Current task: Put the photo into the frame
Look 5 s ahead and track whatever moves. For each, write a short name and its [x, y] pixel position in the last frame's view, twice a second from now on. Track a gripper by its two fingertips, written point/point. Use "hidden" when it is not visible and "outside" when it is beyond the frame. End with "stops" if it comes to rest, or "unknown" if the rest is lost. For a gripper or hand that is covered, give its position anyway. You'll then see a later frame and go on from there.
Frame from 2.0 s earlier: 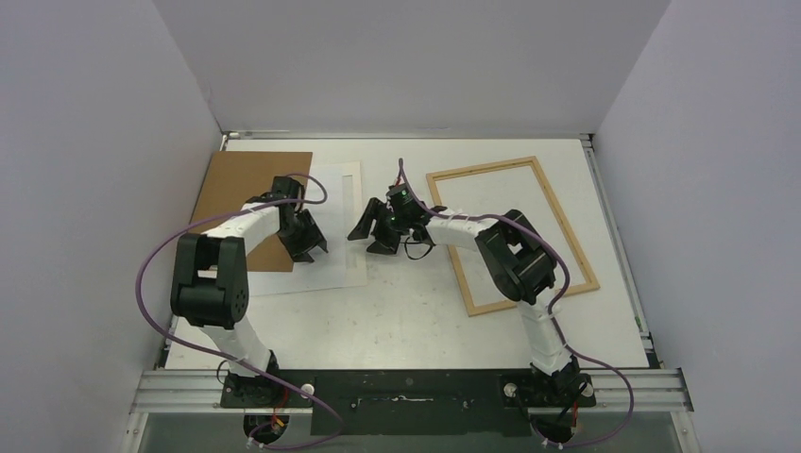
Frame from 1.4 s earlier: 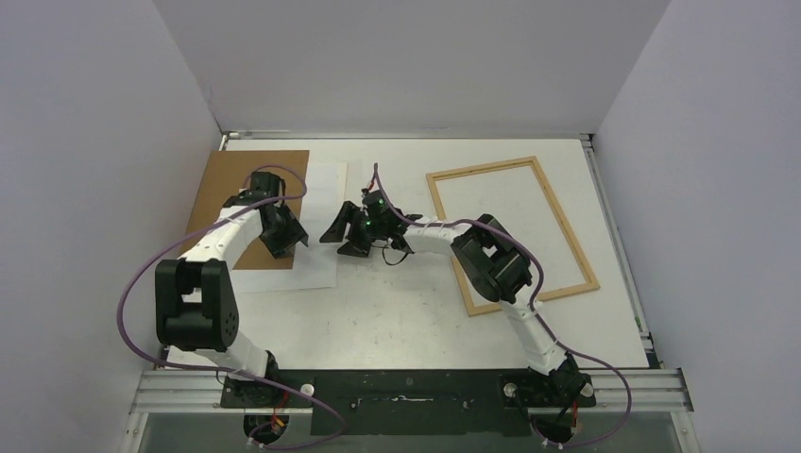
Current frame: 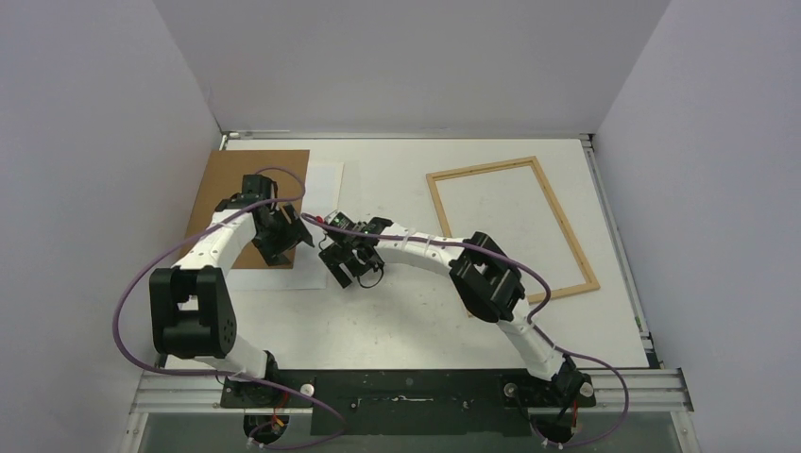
clear plastic sheet: [295, 222] [303, 218] [310, 216] [315, 215] stops
robot's left gripper: [292, 260]/[312, 246] [292, 265]/[312, 251] [318, 264]/[336, 254] [354, 264]/[364, 256] [329, 271]/[339, 264] [338, 247]/[349, 240] [347, 215]/[356, 208] [355, 207]/[363, 202] [362, 228]/[369, 224] [381, 252]/[388, 248] [370, 260]/[378, 256]
robot's right gripper: [346, 280]/[370, 261] [359, 269]/[384, 253] [376, 254]/[398, 244] [396, 247]/[412, 243] [394, 243]/[411, 240] [378, 235]/[399, 238] [374, 218]/[393, 225] [384, 204]/[403, 212] [375, 226]/[394, 232] [392, 244]/[410, 247] [388, 247]/[406, 252]

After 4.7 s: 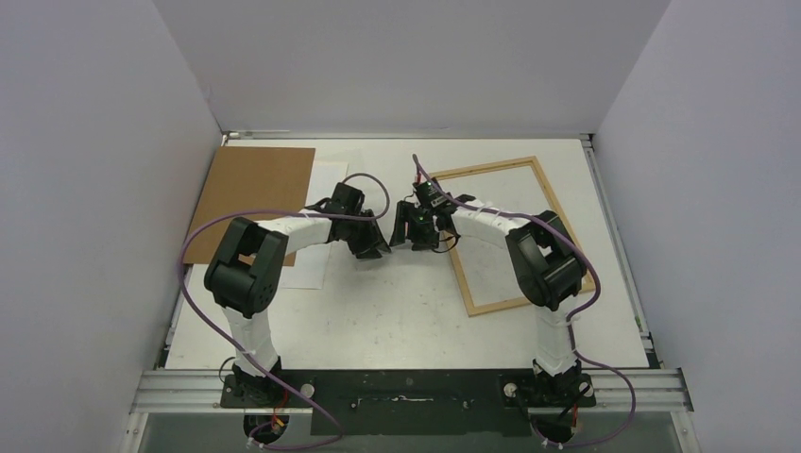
clear plastic sheet: [319, 216] [319, 216] [319, 216] [320, 216] [322, 216] [322, 216] [322, 216] [329, 219] [344, 220] [400, 212] [460, 203]
robot's left gripper: [382, 256]/[389, 252] [358, 259]/[365, 255] [357, 262]/[364, 258] [360, 262]/[366, 259] [361, 263]/[367, 259] [361, 263]/[367, 260] [361, 263]/[367, 259] [362, 261]/[366, 259] [345, 256]/[351, 253] [320, 233]/[340, 221] [351, 237]/[374, 228]
robot's right gripper: [391, 245]/[410, 248] [380, 255]/[394, 260] [374, 255]/[391, 263] [372, 254]/[389, 262] [367, 248]/[382, 258] [369, 243]/[382, 252] [370, 238]/[382, 243] [376, 246]/[376, 246] [399, 248]/[399, 248] [443, 228]/[443, 228] [508, 211]/[508, 211]

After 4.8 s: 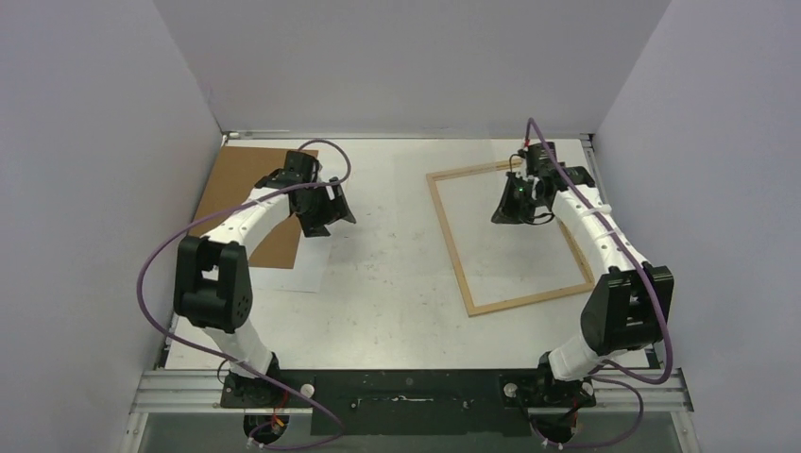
wooden picture frame: [507, 233] [507, 233] [507, 233] [507, 233] [507, 233] [507, 233] [501, 234] [486, 236] [459, 238] [450, 238] [449, 238]
clear plastic sheet: [453, 205] [475, 199] [496, 194] [496, 194] [496, 194] [496, 194] [495, 193] [493, 192] [479, 179] [446, 160] [399, 155]
robot's left gripper: [332, 232]/[354, 220] [398, 247]/[420, 243] [435, 248]/[460, 242] [441, 250]/[456, 247] [425, 245]/[431, 244] [441, 247]/[459, 244] [446, 246]/[456, 246] [426, 245]/[430, 244] [392, 242]/[397, 241] [358, 224]/[377, 216] [272, 200]/[290, 184]
robot's right gripper: [493, 219]/[493, 219] [515, 182]/[515, 182] [522, 180]/[522, 180] [524, 178]/[524, 178] [524, 178]/[524, 178] [524, 177]/[524, 177] [523, 179]/[523, 179] [521, 179]/[521, 179] [503, 165]/[503, 165] [484, 113]/[484, 113] [422, 107]/[422, 107]

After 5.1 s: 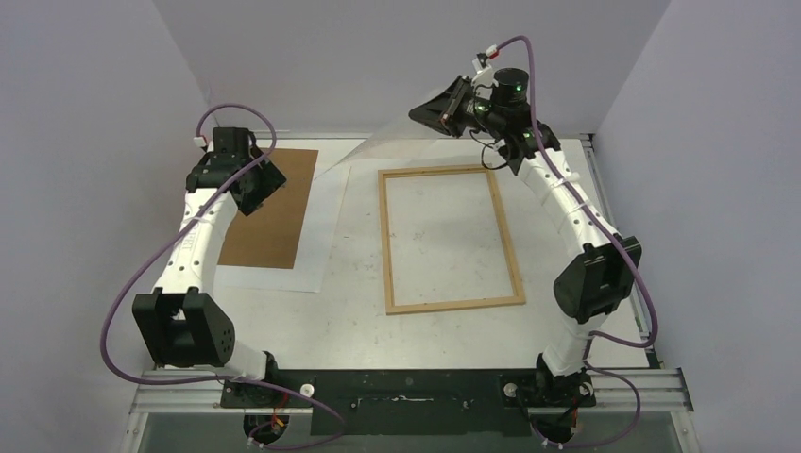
clear plastic sheet: [384, 155] [403, 212] [426, 236] [425, 239] [419, 235] [424, 234] [430, 232] [435, 230] [439, 231] stops
robot's left gripper: [264, 201]/[282, 185] [273, 215]/[291, 198] [320, 238]/[341, 221] [351, 252]/[370, 242] [350, 250]/[367, 243] [350, 250]/[366, 244] [350, 250]/[370, 240] [347, 240]/[368, 231] [357, 232]/[372, 225] [364, 228]/[378, 220] [369, 226]/[381, 218]
robot's right gripper: [412, 112]/[412, 112] [443, 213]/[443, 213] [472, 256]/[472, 256] [466, 259]/[471, 262] [453, 243]/[462, 250] [445, 224]/[447, 226] [458, 223]/[458, 223] [479, 220]/[479, 220] [487, 220]/[487, 220] stops

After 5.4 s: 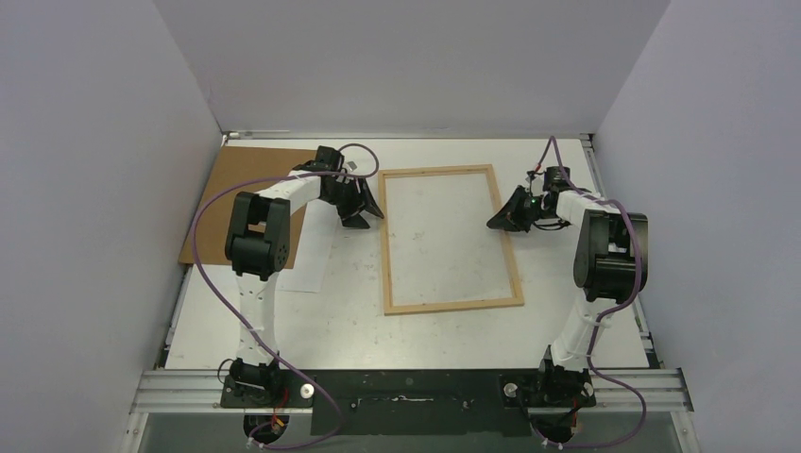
clear plastic sheet: [444, 233] [444, 230] [442, 228] [440, 228] [436, 228] [434, 225] [431, 218] [429, 214] [422, 209] [415, 217] [418, 231]
robot's left gripper: [371, 225]/[383, 217] [374, 224]/[383, 218] [375, 223]/[383, 218] [377, 222]/[382, 218] [375, 219]/[380, 215] [370, 216]/[378, 211] [366, 215]/[372, 210] [362, 213]/[368, 208] [360, 212]/[366, 207] [346, 210]/[352, 204] [343, 209]/[349, 204]
robot's right gripper: [488, 224]/[488, 224] [489, 220]/[489, 220] [486, 213]/[486, 213] [483, 217]/[484, 218] [458, 223]/[464, 230] [464, 218]/[464, 218] [457, 201]/[457, 201] [460, 201]/[460, 201] [448, 189]/[448, 189] [439, 191]/[439, 191] [452, 231]/[452, 231]

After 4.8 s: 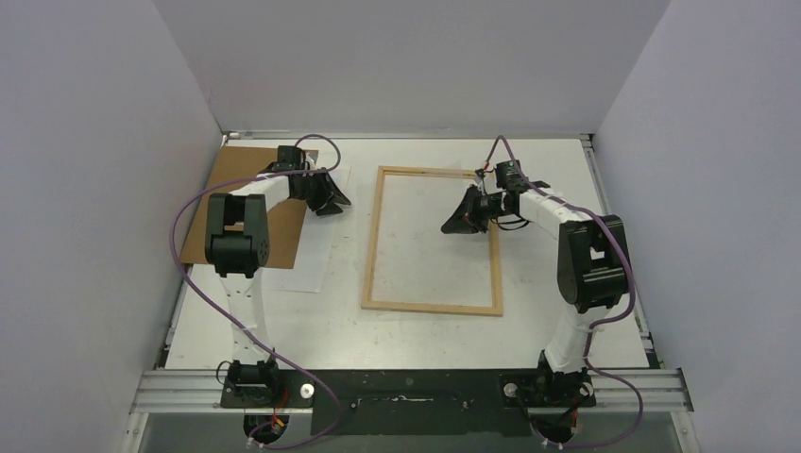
clear plastic sheet: [413, 230] [425, 233] [425, 235] [427, 232] [428, 229] [428, 226] [427, 226] [427, 229] [428, 235] stops
robot's left gripper: [343, 209]/[349, 204] [343, 209]/[349, 204] [350, 209]/[356, 203] [363, 211]/[371, 204] [365, 210]/[373, 203] stops
robot's right gripper: [443, 228]/[443, 228] [458, 232]/[458, 232] [458, 236]/[458, 236] [462, 233]/[462, 233] [461, 230]/[461, 230] [461, 224]/[461, 224] [460, 226]/[460, 226] [458, 213]/[458, 213] [456, 228]/[456, 228] [458, 236]/[458, 236] [454, 237]/[456, 238]

